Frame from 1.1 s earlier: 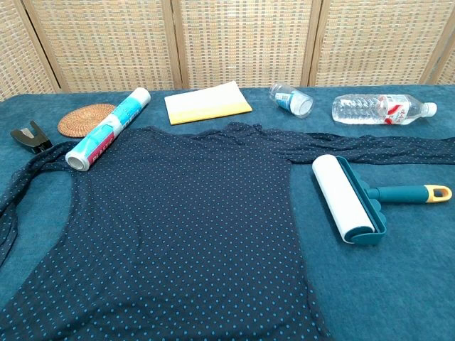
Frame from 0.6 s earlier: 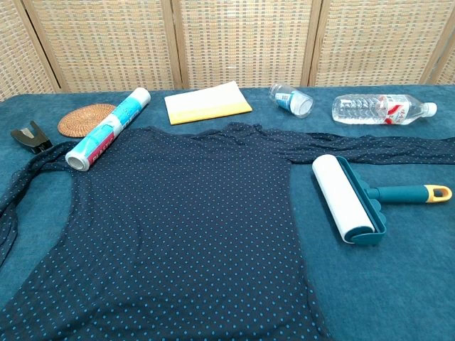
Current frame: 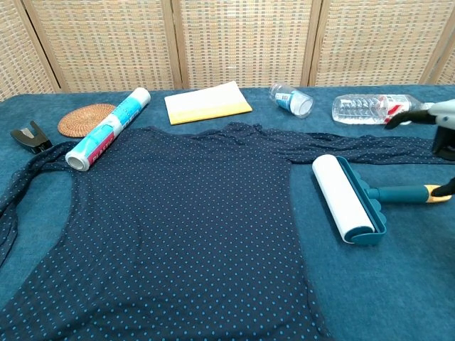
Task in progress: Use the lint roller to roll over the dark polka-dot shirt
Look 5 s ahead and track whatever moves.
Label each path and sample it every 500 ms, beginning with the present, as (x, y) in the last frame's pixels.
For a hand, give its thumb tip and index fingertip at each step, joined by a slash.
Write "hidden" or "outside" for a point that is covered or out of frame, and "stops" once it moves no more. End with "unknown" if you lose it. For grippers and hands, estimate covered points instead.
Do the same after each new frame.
teal lint roller: (368, 198) (368, 198) (368, 197) (366, 196) (354, 182) (322, 153) (297, 168) (268, 180) (245, 193) (305, 176) (292, 180)
right robot hand: (432, 193)/(387, 127) (399, 198)/(373, 163) (406, 206)/(383, 179) (399, 198)/(386, 182) (390, 176)/(376, 162) (359, 139)/(346, 127) (331, 154)/(320, 141) (304, 170)/(294, 155) (282, 184)/(271, 169) (342, 164)/(330, 150) (328, 168)/(317, 154)

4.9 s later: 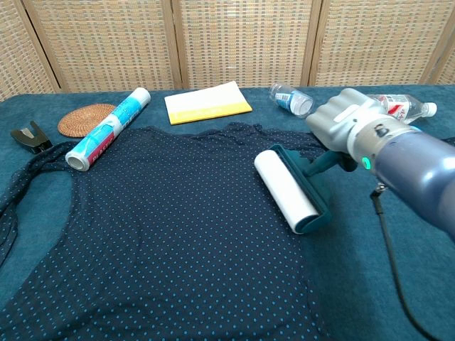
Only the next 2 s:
teal lint roller: (305, 177) (242, 194) (215, 204) (275, 184) (309, 178)
right robot hand: (341, 164)/(330, 151) (274, 181)/(264, 169) (246, 193)/(235, 180) (309, 173)/(297, 161) (346, 171)/(335, 157)

